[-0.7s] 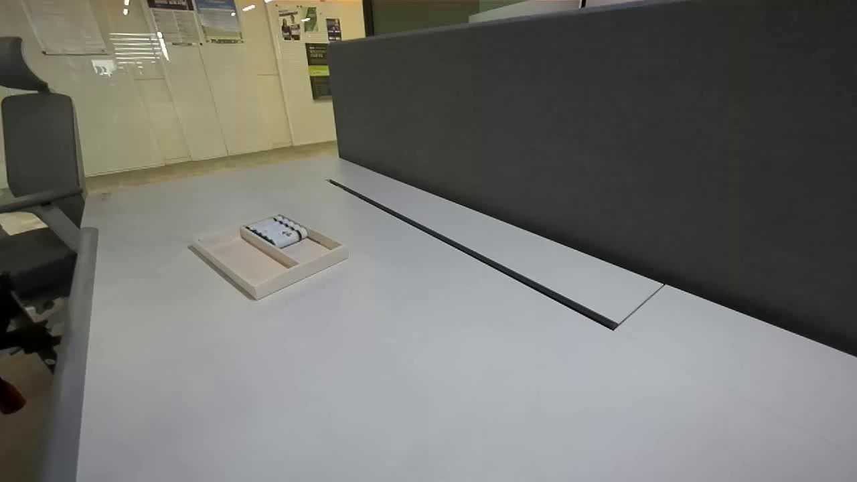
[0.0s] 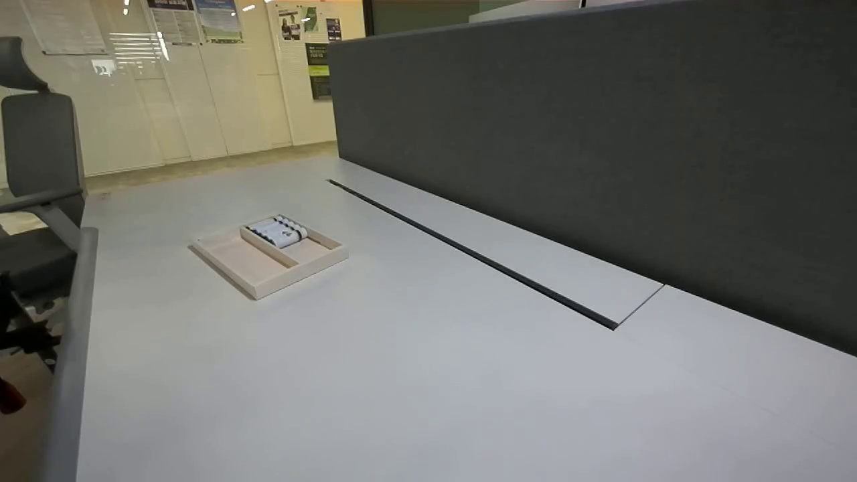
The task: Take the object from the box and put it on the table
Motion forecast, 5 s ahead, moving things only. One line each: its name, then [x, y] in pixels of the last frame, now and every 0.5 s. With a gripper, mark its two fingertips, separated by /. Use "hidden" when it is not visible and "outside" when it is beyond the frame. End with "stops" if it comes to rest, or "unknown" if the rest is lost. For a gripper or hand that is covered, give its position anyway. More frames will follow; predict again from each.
gripper: outside outside outside [264, 67]/[229, 61] [288, 106]/[257, 98] [288, 105]/[256, 97] [299, 147]/[271, 136] [311, 194]/[285, 179] [301, 221]/[276, 205] [300, 236]/[274, 220] [300, 243]/[274, 226]

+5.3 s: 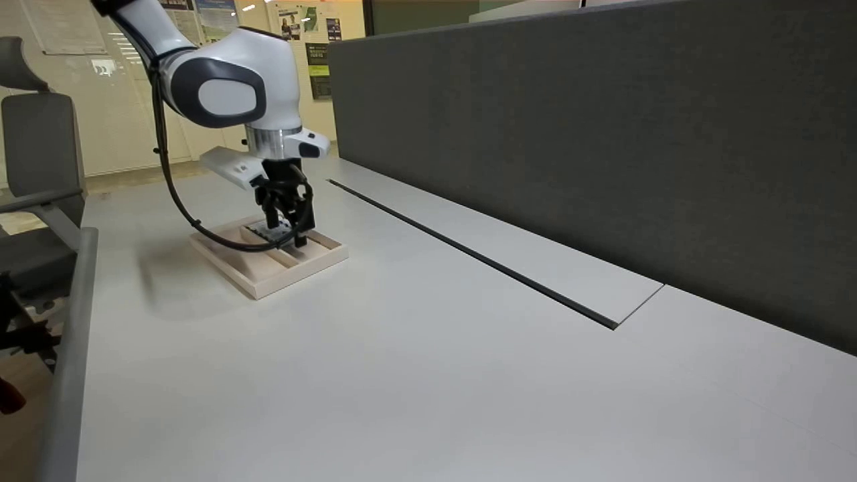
white glue stick: [292, 237] [292, 237] [297, 241] [304, 221] [331, 209] [355, 250] [344, 287] [338, 299] [336, 307] stops
gripper: [301, 245]/[275, 229] [298, 250]/[281, 239] [295, 247]/[288, 243] [302, 223]/[294, 219] [331, 216]/[323, 211] [355, 259]/[347, 251] [346, 298]/[337, 289] [339, 308]/[330, 300] [337, 314]/[328, 306] [343, 318]/[324, 298] [354, 283]/[324, 255]

